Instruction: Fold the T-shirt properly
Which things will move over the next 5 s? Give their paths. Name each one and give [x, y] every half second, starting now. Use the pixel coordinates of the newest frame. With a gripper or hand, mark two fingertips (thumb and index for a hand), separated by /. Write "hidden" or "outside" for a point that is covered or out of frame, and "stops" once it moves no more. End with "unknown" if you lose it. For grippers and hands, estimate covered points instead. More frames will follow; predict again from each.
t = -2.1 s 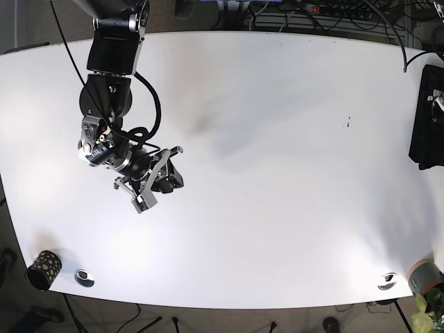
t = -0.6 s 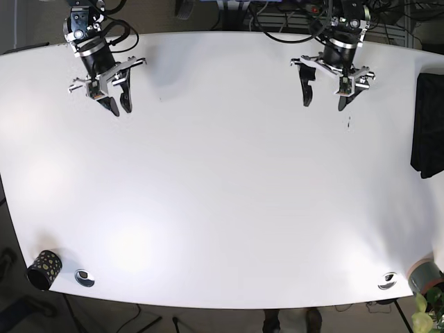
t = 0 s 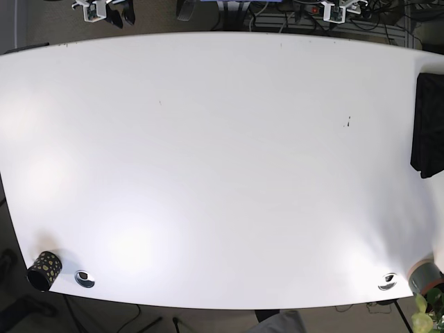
grey T-shirt: hidden hidden [253, 279] [255, 228] [258, 178] [254, 177] [226, 161] [232, 166] [231, 173] stops
folded black garment: [429, 125] [429, 125] [429, 125] [429, 125] [429, 125] [429, 125] [429, 125] [429, 125] [429, 125] [431, 131] [435, 154]
hand on the left: outside outside outside outside [113, 194]/[108, 151] [181, 208]/[157, 181] [155, 160]/[133, 126] [179, 248]/[145, 226] [196, 279]/[163, 266] [225, 320]/[208, 306] [240, 325]/[234, 321]
hand on the right: outside outside outside outside [169, 330]/[166, 314] [288, 272]/[296, 253] [277, 261]/[302, 241] [280, 270]/[307, 248] [338, 241]/[355, 225] [414, 178]/[436, 147] [418, 203]/[430, 184]
robot's left gripper: [330, 22]/[300, 16] outside outside outside [331, 16]/[306, 13] [332, 29]/[307, 27] [339, 53]/[305, 50] [346, 65]/[313, 63] [354, 76]/[322, 75] [352, 75]/[320, 73] [366, 72]/[337, 75]
robot's right gripper: [128, 22]/[119, 25] outside outside outside outside [123, 14]/[114, 16] [124, 48]/[114, 50] [140, 57]/[118, 62] [126, 58]/[110, 57] [131, 59]/[117, 56] [143, 55]/[138, 54]

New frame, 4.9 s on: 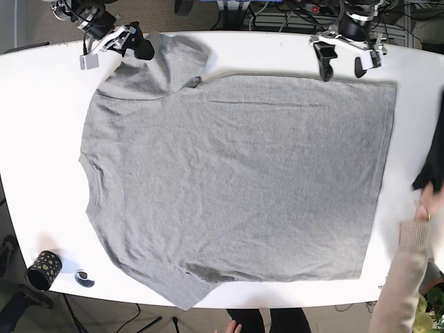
grey T-shirt: [231, 173] [231, 173] [231, 173] [231, 173] [231, 172] [231, 166] [230, 159] [226, 148] [224, 151] [223, 170] [223, 179]
robot's left gripper: [360, 71]/[330, 74] [396, 79]/[371, 87] [403, 76]/[381, 85] [400, 78]/[380, 89] [382, 90]/[371, 95] [376, 90]/[376, 90] [386, 81]/[386, 81] [370, 55]/[369, 55] [366, 99]/[365, 99] [373, 137]/[373, 137] [373, 158]/[373, 158]
robot's right gripper: [146, 57]/[136, 56] [137, 58]/[136, 58] [137, 58]/[136, 58] [137, 56]/[136, 56] [137, 56]/[136, 56] [137, 57]/[136, 57] [121, 48]/[120, 48] [124, 32]/[123, 32] [118, 71]/[117, 71] [112, 114]/[111, 114] [109, 155]/[108, 155]

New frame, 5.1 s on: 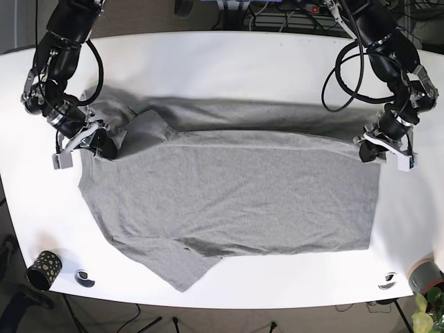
grey T-shirt: [223, 180] [223, 182] [223, 182] [223, 182] [223, 182] [223, 182] [224, 175] [225, 167] [228, 152] [229, 145] [229, 145]
robot's left gripper: [370, 161]/[370, 161] [364, 176]/[364, 176] [373, 180]/[351, 182] [384, 152]/[361, 149] [390, 137]/[368, 134] [378, 141]/[364, 140] [369, 138]/[368, 138] [378, 119]/[377, 119] [385, 90]/[378, 87] [404, 92]/[384, 85] [396, 112]/[374, 106]
robot's right gripper: [111, 158]/[110, 158] [112, 169]/[111, 169] [118, 173]/[91, 176] [96, 133]/[68, 135] [92, 118]/[67, 117] [85, 114]/[71, 114] [82, 113]/[79, 113] [73, 104]/[70, 104] [79, 74]/[76, 74] [91, 73]/[67, 78] [100, 109]/[73, 115]

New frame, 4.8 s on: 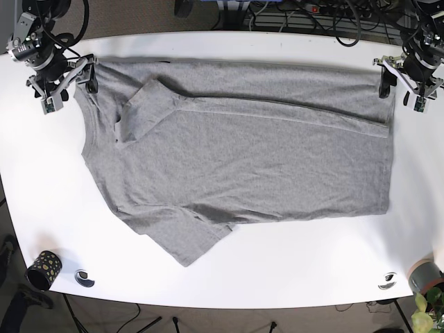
grey T-shirt: [229, 145] [229, 145] [229, 145] [230, 147] [230, 148] [230, 148] [230, 148] [230, 148] [232, 148] [232, 138] [234, 119]
robot's left gripper: [405, 105]/[383, 97] [376, 110]/[355, 104] [377, 103]/[356, 98] [379, 103]/[358, 98] [378, 113]/[357, 108] [400, 117]/[378, 114] [401, 116]/[379, 113] [411, 99]/[390, 98] [393, 94]/[389, 94] [389, 80]/[388, 80] [399, 69]/[391, 67]
robot's right gripper: [91, 94]/[65, 100] [126, 125]/[100, 134] [127, 139]/[103, 146] [106, 153]/[83, 158] [81, 147]/[56, 149] [87, 99]/[61, 102] [96, 75]/[72, 76] [99, 81]/[84, 82] [96, 81]/[91, 81] [92, 69]/[90, 69] [91, 51]/[87, 52]

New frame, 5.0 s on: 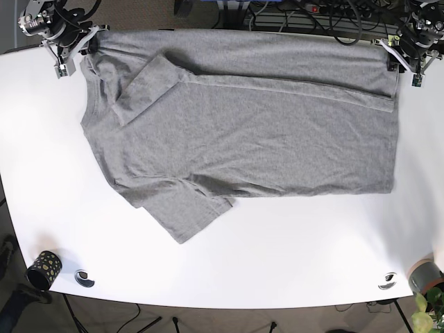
robot's left gripper: [399, 69]/[391, 67] [415, 89]/[392, 84] [411, 143]/[387, 137] [405, 178]/[383, 177] [402, 188]/[381, 188] [403, 187]/[381, 187] [410, 186]/[390, 191] [404, 182]/[382, 188] [393, 187]/[377, 190] [376, 190]/[374, 190] [382, 206]/[381, 206]
robot's right gripper: [91, 51]/[87, 52] [86, 69]/[54, 72] [98, 126]/[67, 131] [110, 178]/[80, 184] [123, 200]/[96, 202] [142, 194]/[115, 195] [143, 192]/[137, 193] [142, 191]/[138, 192] [142, 192]/[138, 192] [142, 192]/[138, 192] [131, 208]/[128, 209]

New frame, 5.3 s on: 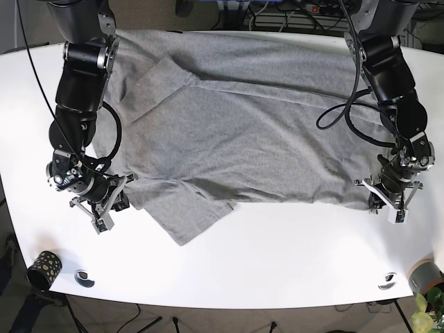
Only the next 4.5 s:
grey T-shirt: [234, 125] [234, 125] [234, 125] [234, 125] [234, 125] [235, 125] [236, 130] [238, 129] [238, 117] [238, 102]
robot's left gripper: [376, 210]/[375, 210] [374, 202]/[373, 202] [373, 197]/[372, 197] [373, 197]/[372, 197] [373, 197]/[372, 197] [372, 192]/[371, 192] [373, 200]/[372, 200] [373, 199]/[372, 199] [379, 185]/[378, 185] [390, 154]/[389, 154]
robot's right gripper: [124, 205]/[121, 206] [139, 194]/[117, 198] [148, 193]/[126, 197] [131, 195]/[110, 198] [149, 193]/[128, 197] [153, 194]/[146, 196] [142, 204]/[141, 205] [133, 202]/[132, 203] [120, 178]/[119, 178] [122, 143]/[120, 144]

